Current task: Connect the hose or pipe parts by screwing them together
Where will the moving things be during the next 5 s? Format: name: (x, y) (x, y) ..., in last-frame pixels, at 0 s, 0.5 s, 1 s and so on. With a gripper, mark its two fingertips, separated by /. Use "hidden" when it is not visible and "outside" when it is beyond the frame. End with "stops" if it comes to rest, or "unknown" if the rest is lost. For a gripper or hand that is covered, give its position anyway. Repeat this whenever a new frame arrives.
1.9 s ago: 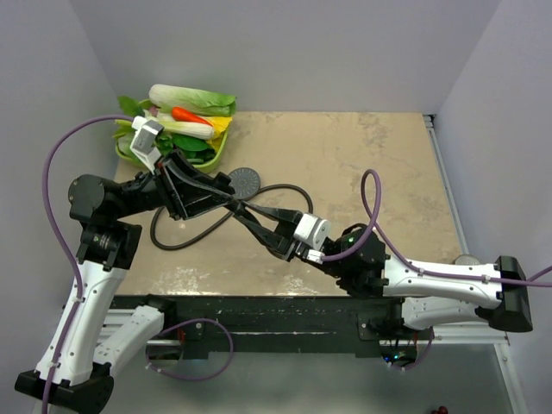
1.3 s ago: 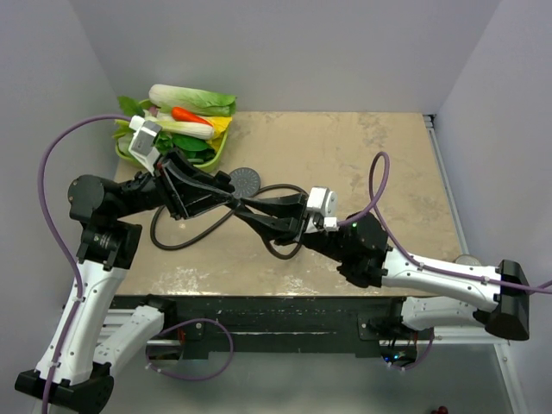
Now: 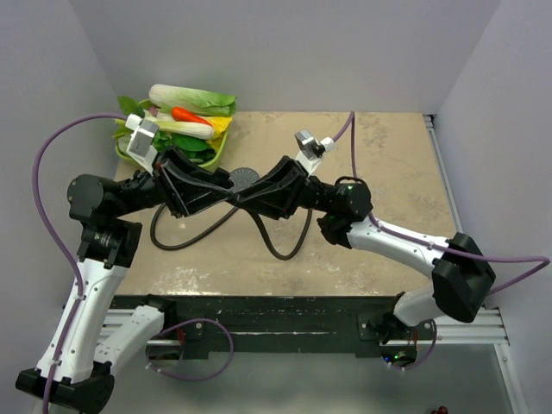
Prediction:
dark flexible shower hose: (233, 221) (232, 223) (231, 229) (231, 230) (233, 236) (234, 238) (234, 238) (234, 238) (234, 237) (239, 231) (252, 234)
black T-shaped valve fitting: (223, 185) (226, 196) (229, 210) (232, 194) (228, 197) (216, 205) (208, 213) (207, 214) (201, 211) (198, 207) (197, 204)
robot's left gripper: (235, 186)/(234, 194) (234, 185)/(234, 193) (239, 214)/(237, 221) (242, 189)/(243, 194) (236, 181)/(241, 185) (215, 202)/(220, 204) (212, 216)/(216, 218) (210, 214)/(214, 216) (203, 208)/(206, 209) stops
robot's right gripper: (239, 198)/(236, 192) (238, 195)/(234, 192) (261, 161)/(253, 149) (263, 194)/(289, 162) (253, 226)/(284, 198) (241, 263)/(266, 241) (241, 273)/(263, 254) (222, 296)/(237, 269) (221, 297)/(230, 278) (242, 264)/(242, 264) (273, 274)/(291, 255)

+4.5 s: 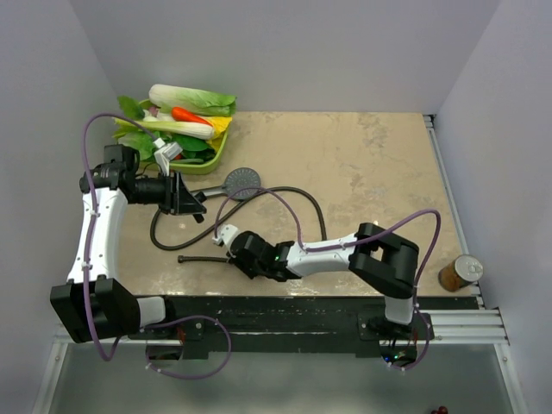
dark flexible shower hose: (239, 231) (252, 234) (252, 231) (252, 231) (252, 231) (252, 231) (252, 231) (251, 231) (251, 231) (247, 233) (245, 232)
robot's left gripper: (202, 208)/(206, 209) (202, 204)/(206, 206) (202, 204)/(206, 206) (202, 204)/(206, 206) (201, 203)/(205, 205) (201, 203)/(205, 205) (201, 204)/(205, 205) (201, 205)/(205, 206) (201, 205)/(205, 206) (208, 210)/(211, 213) (217, 208)/(219, 214)
robot's right gripper: (242, 264)/(242, 264) (273, 274)/(291, 255) (235, 246)/(251, 227) (224, 243)/(237, 228) (228, 247)/(237, 236) (229, 245)/(233, 239) (228, 246)/(234, 238) (223, 245)/(231, 237) (225, 244)/(229, 239) (221, 239)/(226, 231) (232, 258)/(236, 249)

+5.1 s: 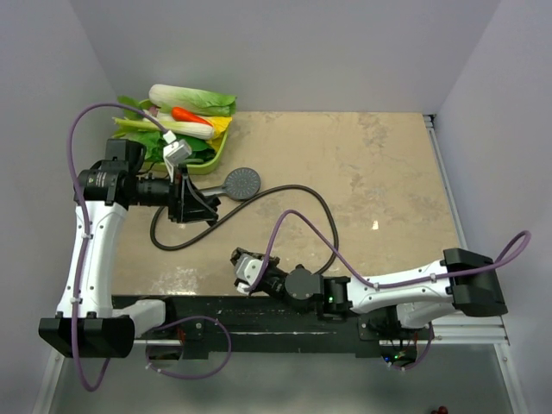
robot's right gripper: (232, 256)/(237, 248) (222, 241)/(227, 235) (217, 241)/(223, 235) (227, 241)/(233, 233) (249, 258)/(253, 251) (222, 236)/(227, 229) (219, 234)/(225, 227) (215, 234)/(221, 227) stops

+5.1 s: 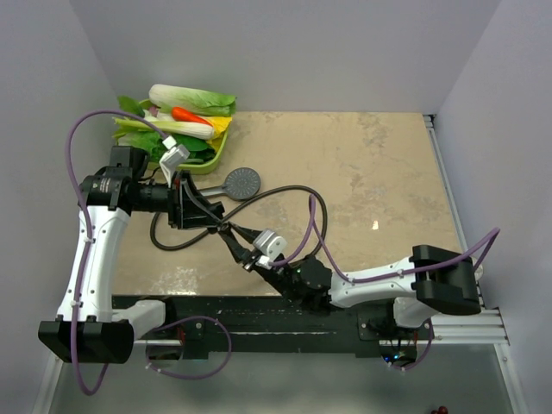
black T-shaped valve fitting: (214, 216) (213, 210) (212, 205) (213, 204) (214, 204) (214, 204) (214, 204) (214, 204) (211, 197) stops
robot's left gripper: (222, 215)/(222, 221) (221, 209)/(221, 215) (221, 200)/(222, 205) (222, 204)/(223, 208) (222, 203)/(223, 207) (222, 202)/(223, 206) (222, 202)/(223, 207) (222, 202)/(223, 207) (221, 196)/(222, 202) stops
robot's right gripper: (220, 229)/(227, 222) (222, 232)/(228, 225) (204, 241)/(211, 234) (209, 229)/(215, 223) (213, 220)/(220, 214) (213, 219)/(221, 213) (212, 220)/(220, 214) (210, 220)/(218, 214) (208, 212)/(216, 206) (211, 211)/(218, 204) (213, 206)/(217, 201)

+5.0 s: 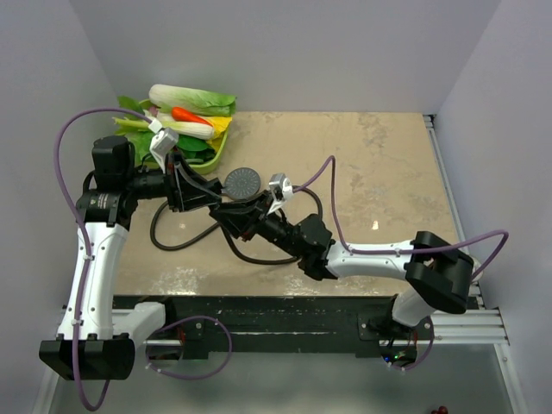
dark flexible shower hose: (236, 224) (236, 223) (236, 222) (235, 221) (236, 221) (240, 223) (251, 235) (260, 235) stops
black T-shaped valve fitting: (212, 193) (209, 186) (210, 188) (211, 190) (214, 202) (218, 217) (226, 235) (220, 227) (220, 229) (236, 242) (258, 231)
robot's left gripper: (221, 194)/(221, 200) (218, 185)/(219, 192) (214, 175)/(216, 182) (217, 180)/(219, 187) (221, 203)/(220, 208) (228, 223)/(227, 226) (234, 238)/(234, 237) (228, 230)/(228, 229) (228, 232)/(227, 231) (242, 246)/(245, 249) (258, 232)/(263, 238)
robot's right gripper: (213, 206)/(217, 201) (210, 196)/(211, 193) (205, 184)/(205, 183) (220, 187)/(218, 186) (244, 158)/(243, 157) (279, 185)/(280, 178) (273, 230)/(277, 225) (263, 264)/(273, 251) (262, 257)/(282, 234) (262, 234)/(286, 214) (282, 239)/(308, 224)

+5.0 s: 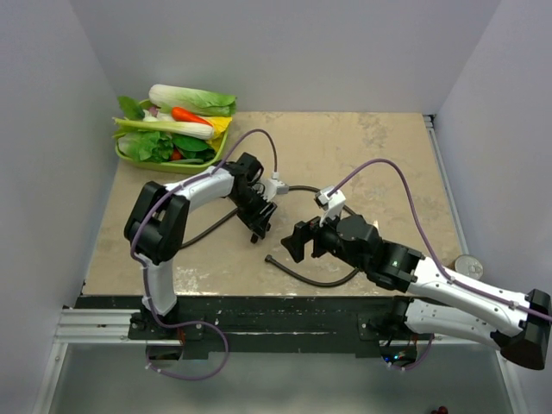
black T-shaped valve fitting: (260, 230) (260, 230) (260, 230) (262, 229) (277, 227) (296, 228) (295, 229) (292, 229) (286, 224) stops
robot's left gripper: (257, 230)/(264, 238) (241, 207)/(254, 224) (204, 196)/(218, 216) (205, 203)/(216, 224) (219, 217)/(227, 240) (236, 221)/(244, 243) (245, 217)/(254, 240) (262, 224)/(267, 249) (272, 215)/(277, 238) (274, 222)/(276, 234) (273, 225)/(274, 231)
robot's right gripper: (282, 239)/(308, 225) (280, 251)/(306, 236) (249, 212)/(269, 193) (254, 234)/(269, 214) (272, 222)/(287, 210) (289, 226)/(310, 218) (291, 222)/(297, 221) (290, 219)/(296, 219) (283, 215)/(288, 216) (280, 215)/(284, 216) (274, 215)/(291, 219)

